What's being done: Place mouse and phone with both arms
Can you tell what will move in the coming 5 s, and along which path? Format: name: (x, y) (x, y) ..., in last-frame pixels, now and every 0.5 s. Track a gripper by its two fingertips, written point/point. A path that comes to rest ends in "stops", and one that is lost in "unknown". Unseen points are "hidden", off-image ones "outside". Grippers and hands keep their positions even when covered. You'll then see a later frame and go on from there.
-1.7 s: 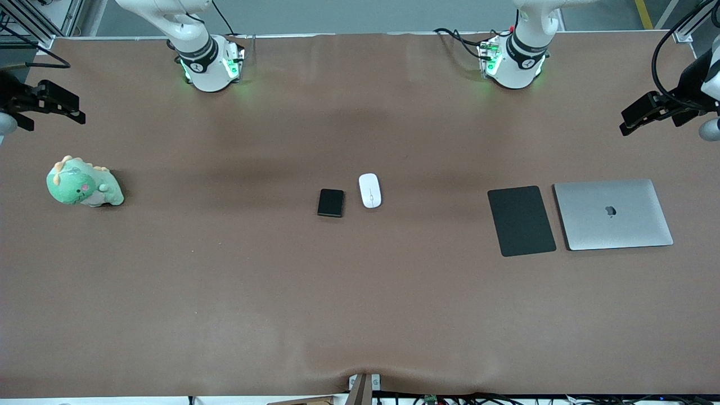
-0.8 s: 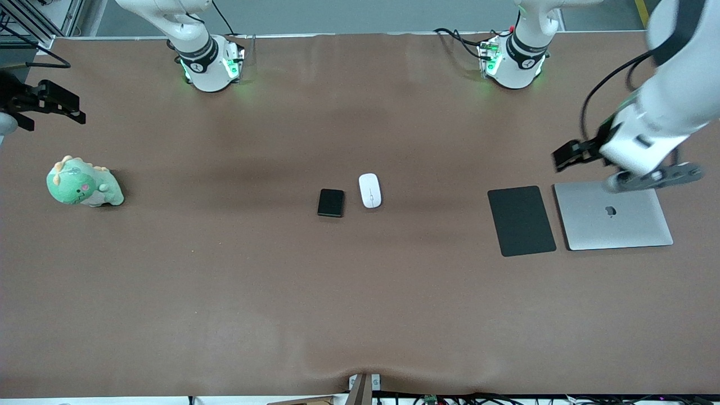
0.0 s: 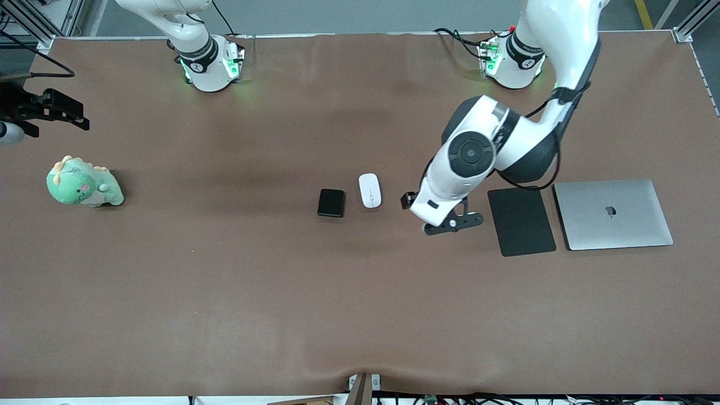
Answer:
white computer mouse: (370, 190) (370, 190) (370, 190) (370, 190) hidden hidden hidden hidden hidden (505, 216) (519, 217)
robot's left gripper: (413, 206)/(447, 199) (388, 210)/(420, 204) (381, 213)/(412, 207) (378, 221)/(408, 214) (364, 210)/(393, 204) (361, 206)/(390, 199) (356, 197)/(383, 191) (362, 195)/(379, 191) (378, 206)/(397, 201) (469, 223)/(491, 217) (528, 230)/(550, 224)
robot's right gripper: (40, 132)/(87, 126) (59, 148)/(102, 141) (72, 152)/(115, 143) (107, 154)/(147, 146) (131, 156)/(169, 151) (146, 156)/(183, 151) (165, 156)/(201, 154) (189, 164)/(226, 162) (223, 173)/(259, 173) (269, 178)/(304, 180) (298, 182)/(332, 184)

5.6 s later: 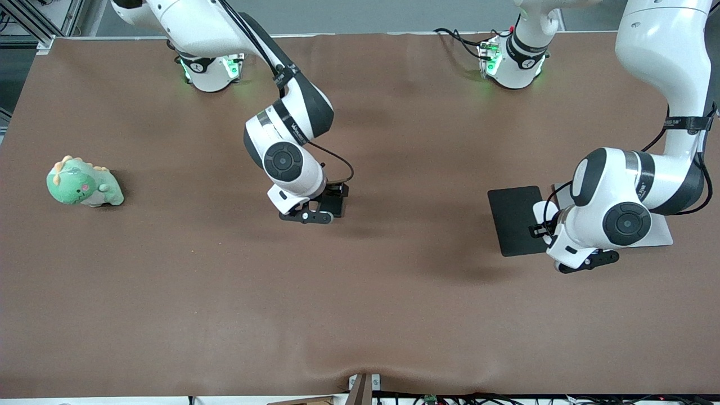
white computer mouse: (546, 218) (546, 218) (543, 215) (538, 215) (532, 218) (527, 221) stops
small black phone: (331, 202) (331, 202) (331, 202) (331, 202) (331, 202) (331, 202) (312, 204) (292, 206) (264, 208) (232, 210) (200, 211)
robot's left gripper: (539, 228)/(560, 223) (539, 228)/(561, 222) (536, 223)/(557, 217) (529, 223)/(549, 219) (524, 223)/(543, 219) (519, 228)/(538, 224) (516, 230)/(534, 226) (517, 230)/(539, 226) (530, 245)/(563, 239) (607, 220)/(651, 207) (665, 154)/(719, 146)
robot's right gripper: (308, 191)/(339, 194) (319, 196)/(349, 198) (315, 199)/(343, 200) (316, 202)/(344, 204) (317, 204)/(344, 205) (319, 205)/(342, 207) (308, 203)/(333, 205) (282, 203)/(307, 208) (241, 209)/(267, 214) (212, 209)/(238, 213) (185, 212)/(209, 216)

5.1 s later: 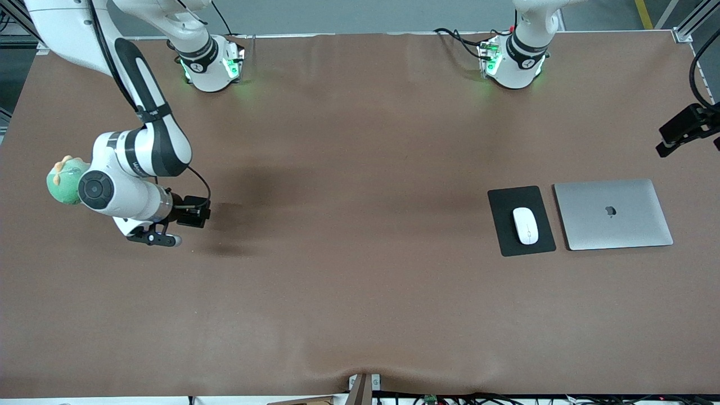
small black phone: (193, 211) (172, 207) (160, 204) (165, 201) stops
robot's left gripper: (659, 154)/(713, 148) (626, 146)/(677, 146) (627, 147)/(677, 145) (628, 149)/(678, 148) (624, 152)/(674, 151) (624, 152)/(674, 151) (623, 152)/(673, 151) (617, 152)/(668, 151) (617, 152)/(667, 150) (612, 152)/(662, 151) (611, 154)/(661, 153)
robot's right gripper: (181, 212)/(205, 215) (160, 208)/(184, 210) (147, 205)/(170, 205) (153, 204)/(175, 202) (150, 202)/(177, 200) (145, 208)/(174, 204) (129, 213)/(161, 208) (112, 230)/(147, 224) (75, 227)/(117, 219) (41, 178)/(88, 170) (23, 128)/(70, 122)

